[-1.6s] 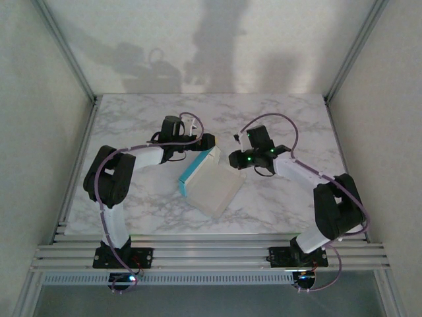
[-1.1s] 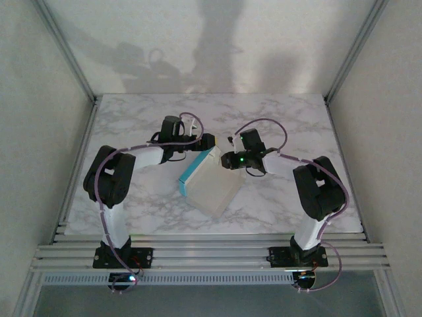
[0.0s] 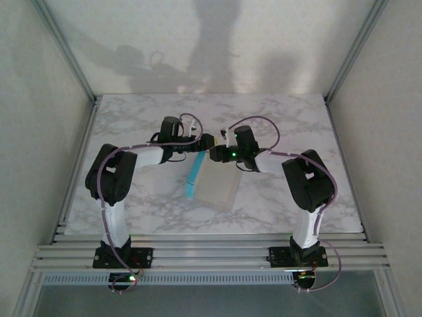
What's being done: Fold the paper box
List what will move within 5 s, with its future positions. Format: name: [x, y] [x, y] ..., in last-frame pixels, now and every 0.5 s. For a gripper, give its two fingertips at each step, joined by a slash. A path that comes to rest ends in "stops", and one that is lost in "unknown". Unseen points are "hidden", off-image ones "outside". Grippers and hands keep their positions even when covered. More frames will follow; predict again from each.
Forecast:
blue and white paper box: [214, 178] [215, 179] [217, 179] [216, 178] [215, 177] [215, 177] [215, 177] [215, 178] [215, 178] [214, 179] [205, 180]
robot's left gripper: [205, 144]/[216, 142] [206, 144]/[216, 141] [217, 144]/[223, 142] [218, 141]/[226, 139] [207, 134]/[218, 132] [202, 128]/[215, 125] [198, 134]/[207, 130] [197, 141]/[207, 136] [199, 140]/[209, 136] stops
robot's right gripper: [209, 153]/[216, 152] [208, 151]/[215, 150] [213, 156]/[220, 155] [218, 157]/[224, 156] [217, 159]/[224, 157] [226, 146]/[233, 143] [219, 134]/[226, 130] [214, 138]/[220, 134] [215, 138]/[221, 134] [218, 141]/[219, 140] [220, 145]/[221, 145]

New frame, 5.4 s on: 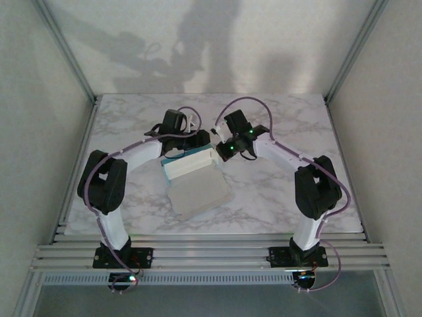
robot's left gripper: [200, 143]/[210, 140] [195, 136]/[204, 134] [198, 171]/[208, 172] [195, 205]/[206, 207] [193, 210]/[204, 211] [200, 209]/[211, 209] [203, 208]/[213, 208] [204, 206]/[215, 206] [211, 170]/[221, 171] [191, 154]/[203, 154] [195, 143]/[211, 147]
robot's right gripper: [220, 151]/[220, 151] [218, 154]/[218, 154] [218, 154]/[218, 154] [218, 154]/[218, 154] [218, 154]/[218, 154] [215, 156]/[215, 156] [216, 158]/[216, 158] stops

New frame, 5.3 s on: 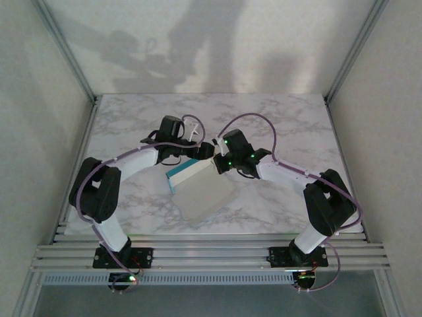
robot's right gripper: [216, 161]/[216, 161] [216, 161]/[216, 161] [216, 161]/[216, 161] [216, 161]/[216, 161] [217, 164]/[218, 164] [218, 171]/[221, 169] [221, 172]/[236, 167] [225, 173]/[243, 166] [221, 170]/[231, 164] [215, 165]/[222, 160] [219, 164]/[226, 159]

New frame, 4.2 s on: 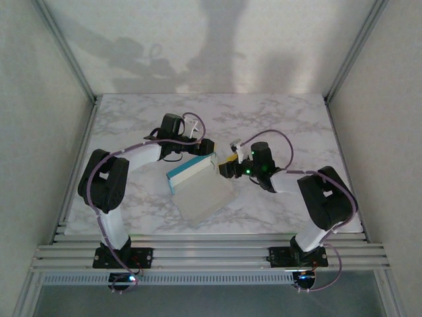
robot's right gripper: [218, 166]/[226, 160] [215, 165]/[222, 160] [220, 165]/[227, 160] [216, 163]/[223, 158] [210, 163]/[216, 159] [207, 159]/[212, 156] [211, 156]/[213, 155] [213, 155]/[215, 154] [214, 158]/[219, 155] [216, 155]/[219, 154] [216, 157]/[223, 154]

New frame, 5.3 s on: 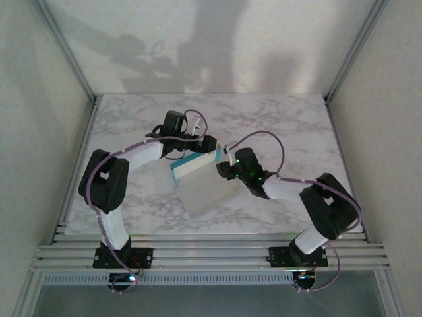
blue and white paper box: [204, 179] [204, 178] [204, 179] [206, 179] [203, 180] [200, 184] [200, 184] [200, 184] [207, 172] [215, 161] [225, 151]
robot's left gripper: [202, 143]/[217, 145] [195, 134]/[212, 135] [166, 170]/[183, 161] [172, 167]/[185, 155] [178, 161]/[191, 151] [182, 152]/[198, 146] [175, 156]/[193, 151] [173, 153]/[191, 148] stops
robot's right gripper: [219, 164]/[228, 160] [227, 171]/[239, 167] [211, 135]/[227, 133] [203, 139]/[217, 139] [215, 149]/[228, 150] [218, 162]/[232, 163] [217, 163]/[236, 160] [209, 161]/[225, 148] [217, 158]/[234, 148] [242, 157]/[261, 155] [246, 161]/[264, 161]

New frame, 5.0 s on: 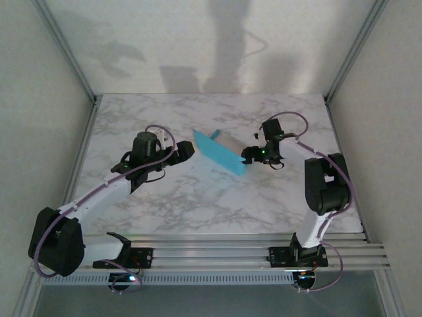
blue and white paper box: [225, 151] [225, 151] [225, 151] [225, 151] [225, 152] [217, 150] [209, 148] stops
robot's left gripper: [176, 153]/[192, 147] [176, 153]/[192, 147] [200, 168]/[216, 163] [218, 169]/[231, 167] [220, 160]/[233, 159] [206, 150]/[219, 146] [174, 147]/[189, 140] [182, 171]/[195, 166] [201, 184]/[214, 179] [206, 187]/[218, 180] [207, 188]/[219, 180]
robot's right gripper: [245, 160]/[264, 161] [226, 146]/[243, 146] [231, 149]/[248, 150] [237, 141]/[253, 143] [237, 150]/[253, 154] [227, 165]/[242, 169] [199, 183]/[215, 184] [221, 152]/[237, 154] [213, 126]/[228, 127] [206, 124]/[220, 124] [203, 132]/[215, 131]

